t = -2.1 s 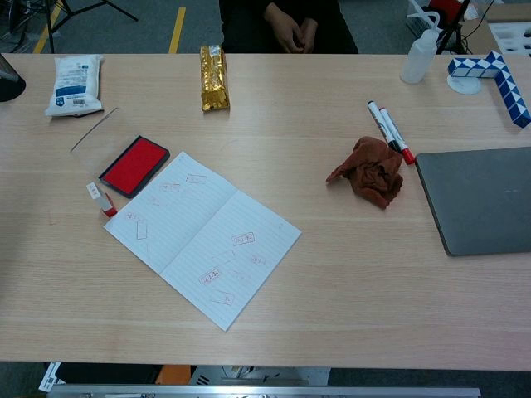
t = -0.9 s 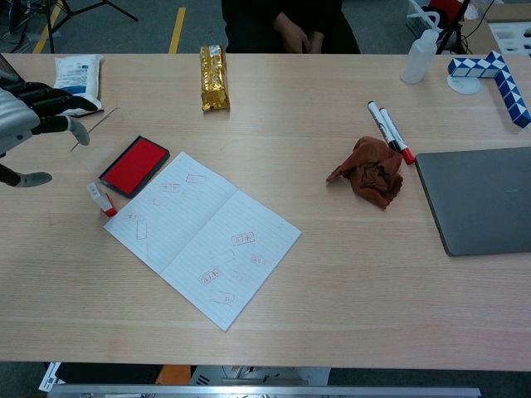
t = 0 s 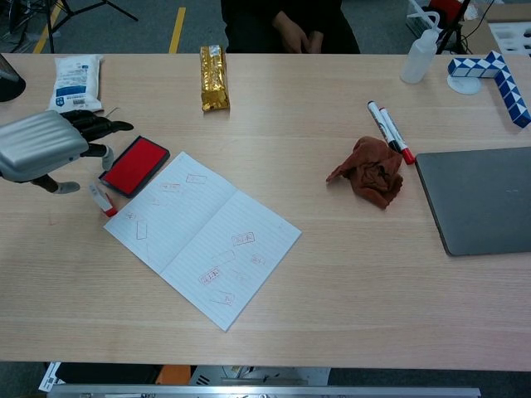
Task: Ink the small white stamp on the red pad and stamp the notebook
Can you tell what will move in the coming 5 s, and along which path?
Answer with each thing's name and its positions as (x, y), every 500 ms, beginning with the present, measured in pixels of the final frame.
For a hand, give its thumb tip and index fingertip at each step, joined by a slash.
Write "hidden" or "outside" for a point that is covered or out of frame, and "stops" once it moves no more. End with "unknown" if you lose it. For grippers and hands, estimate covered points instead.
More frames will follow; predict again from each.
small white and red stamp: (102, 200) (102, 200) (102, 200) (102, 200) (103, 200) (105, 197) (104, 188) (110, 172) (122, 164) (134, 163) (135, 161)
robot hand: (79, 187)/(107, 169) (78, 195)/(104, 177) (85, 201)/(108, 185) (90, 201)/(110, 188) (94, 199)/(109, 190) (95, 197)/(107, 191) (92, 188)/(101, 182) (98, 171)/(108, 166) (111, 161)/(122, 159) (125, 158)/(135, 158) (127, 156)/(136, 155)
human hand on the left: (309, 45)/(306, 54) (311, 44)/(309, 53) (313, 44)/(313, 52) (314, 43)/(318, 50) (314, 41)/(318, 48) (314, 41)/(318, 48) (314, 40)/(319, 47) (314, 40)/(319, 46) (314, 40)/(319, 46) (314, 40)/(319, 46) (310, 39)/(314, 46)

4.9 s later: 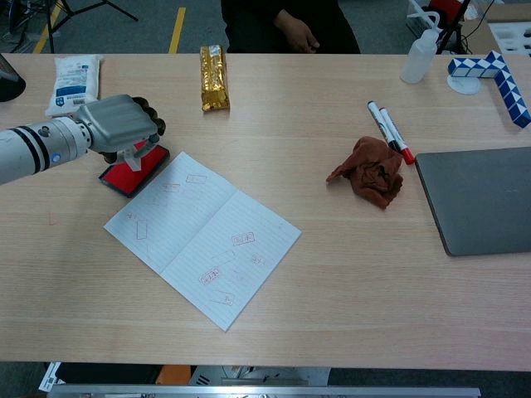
small white and red stamp: (135, 161) (135, 161) (135, 161) (135, 162) (130, 171) (139, 194) (156, 209) (158, 212) (160, 213) (162, 213) (158, 211)
robot hand: (127, 156)/(136, 155) (127, 156)/(136, 156) (128, 156)/(137, 156) (127, 158)/(136, 158) (120, 167)/(130, 166) (128, 191)/(139, 189) (146, 207)/(157, 205) (148, 211)/(157, 209) (152, 212)/(161, 211) (155, 213)/(164, 211) (150, 210)/(159, 208)
human hand on the left: (314, 39)/(319, 46) (295, 38)/(296, 48) stops

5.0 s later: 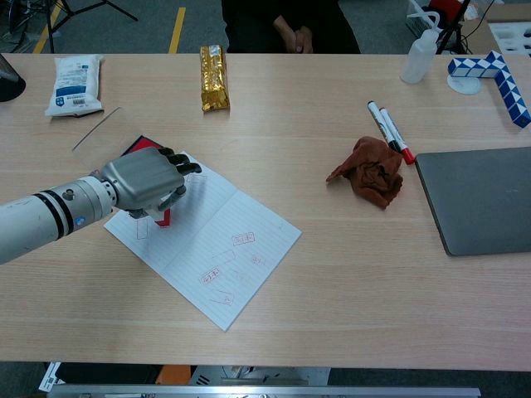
small white and red stamp: (158, 211) (148, 214) (117, 201) (80, 202) (71, 217) (77, 220) (78, 219) stops
robot hand: (150, 210)/(159, 208) (139, 213)/(149, 211) (107, 202)/(118, 199) (70, 204)/(81, 200) (60, 219)/(71, 214) (69, 220)/(80, 216) (70, 218)/(82, 214) (69, 216)/(81, 211) (67, 214)/(81, 208) (58, 202)/(80, 185) (45, 177)/(77, 134)

